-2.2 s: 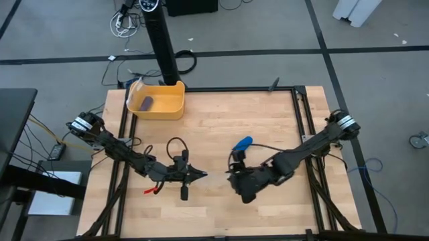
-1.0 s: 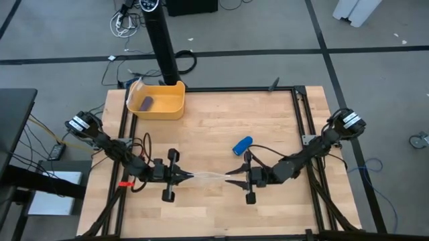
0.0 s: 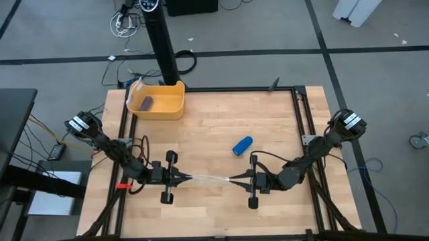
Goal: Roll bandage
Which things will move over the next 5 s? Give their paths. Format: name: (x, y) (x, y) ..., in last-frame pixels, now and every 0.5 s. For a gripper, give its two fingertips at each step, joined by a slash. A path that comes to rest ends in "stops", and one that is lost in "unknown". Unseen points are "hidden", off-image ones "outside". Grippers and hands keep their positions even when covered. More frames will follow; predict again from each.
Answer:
clear zip bag: (209, 181) (210, 179) (209, 179) (210, 178) (210, 178) (212, 179) (210, 174) (207, 168) (204, 161) stops
robot's left gripper: (192, 178)/(192, 178) (198, 178)/(198, 178) (206, 177)/(206, 177) (209, 177)/(209, 177) (214, 179)/(214, 179) (213, 177)/(213, 177) (208, 171)/(208, 171) (202, 165)/(202, 165) (196, 165)/(196, 165) stops
robot's right gripper: (229, 182)/(230, 178) (223, 176)/(223, 176) (215, 173)/(215, 173) (214, 173)/(214, 173) (214, 173)/(214, 173) (218, 175)/(218, 175) (223, 178)/(223, 177) (226, 185)/(226, 179) (241, 168)/(242, 161) (250, 153)/(252, 147) (250, 142)/(252, 138)

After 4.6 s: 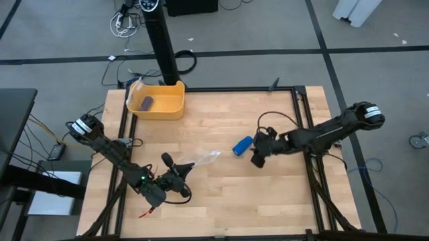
blue bandage roll: (243, 145) (243, 145) (243, 146) (237, 151) (230, 156) (226, 159) (223, 158) (224, 158) (223, 167) (222, 160) (221, 165)
robot's left gripper: (195, 164)/(195, 164) (195, 165)/(195, 165) (195, 166)/(195, 166) (195, 166)/(195, 166) (196, 165)/(196, 165) (197, 160)/(197, 160) (201, 162)/(201, 162) (202, 162)/(202, 162) (202, 163)/(202, 163) (205, 167)/(205, 167) (205, 166)/(205, 166)
robot's right gripper: (251, 149)/(253, 144) (249, 142)/(252, 137) (249, 143)/(252, 138) (244, 146)/(245, 143) (237, 151)/(237, 151) (239, 163)/(239, 163) (230, 163)/(230, 163) (233, 166)/(233, 165) (233, 174)/(233, 173) (230, 166)/(230, 166) (231, 172)/(231, 171)

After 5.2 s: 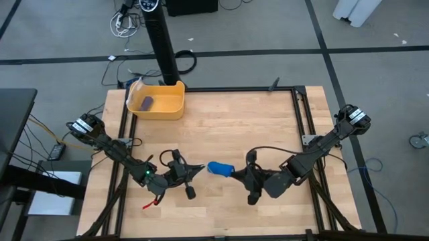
clear zip bag: (206, 165) (208, 167) (210, 168) (210, 173) (209, 179) (208, 184) (208, 186) (209, 187) (209, 188) (209, 183) (209, 179)
blue bandage roll: (221, 169) (215, 168) (210, 168) (207, 173) (205, 180) (204, 187) (205, 187) (207, 188) (208, 187) (210, 184) (212, 181)
robot's left gripper: (205, 166)/(205, 166) (206, 169)/(206, 169) (206, 174)/(206, 174) (202, 177)/(202, 177) (199, 177)/(199, 177) (192, 182)/(192, 182) (190, 185)/(190, 185) (190, 185)/(190, 185) (192, 184)/(192, 184) (194, 166)/(194, 167) (190, 170)/(191, 174)
robot's right gripper: (231, 174)/(231, 174) (226, 166)/(226, 166) (220, 171)/(220, 171) (219, 169)/(219, 167) (230, 172)/(230, 160) (226, 180)/(227, 168) (230, 192)/(230, 180) (228, 193)/(227, 182) (228, 187)/(228, 186) (228, 181)/(228, 181) (224, 176)/(224, 176)

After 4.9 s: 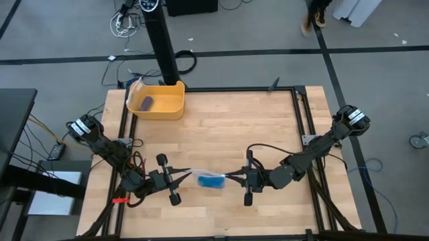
blue bandage roll: (211, 181) (215, 181) (215, 180) (216, 178) stops
robot's left gripper: (191, 169)/(192, 172) (184, 173)/(186, 180) (197, 175)/(198, 180) (212, 170)/(212, 176) (218, 165)/(219, 174) (221, 165)/(222, 171) (221, 169)/(222, 170) (218, 170)/(218, 171) (215, 170)/(215, 172) (209, 170)/(209, 171) (203, 174)/(203, 175)

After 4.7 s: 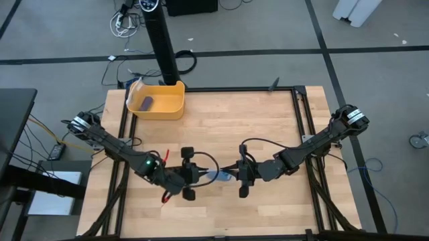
clear zip bag: (214, 175) (214, 176) (214, 177) (213, 177) (214, 177) (215, 177) (216, 176) (217, 171) (198, 136) (170, 100) (149, 83)
blue bandage roll: (219, 175) (219, 177) (218, 177) (217, 177) (219, 178) (220, 178) (221, 177) (219, 173) (200, 142) (173, 108) (151, 94)
robot's left gripper: (207, 171)/(207, 172) (201, 174)/(201, 175) (196, 178)/(196, 179) (191, 179)/(191, 180) (189, 180)/(189, 185) (195, 176)/(196, 183) (207, 169)/(207, 176) (210, 163)/(210, 163) (192, 134)/(192, 134) (156, 85)/(157, 85) (139, 80)/(139, 80)

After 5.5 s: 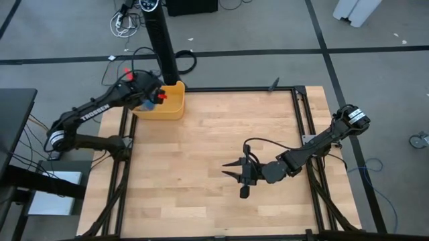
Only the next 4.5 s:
robot's left gripper: (144, 88)/(144, 88) (143, 92)/(143, 92) (140, 90)/(141, 90) (149, 86)/(155, 89) (171, 86)/(176, 90) (197, 118)/(197, 118) (194, 141)/(194, 141) (185, 141)/(185, 141) (176, 136)/(176, 136) (174, 132)/(174, 132)
robot's right gripper: (222, 171)/(223, 166) (223, 171)/(223, 166) (223, 172)/(223, 166) (223, 172)/(223, 166) (223, 173)/(224, 169) (221, 182)/(221, 182) (225, 167)/(225, 167) (254, 153)/(254, 153) (260, 149)/(260, 149) (261, 143)/(261, 143)

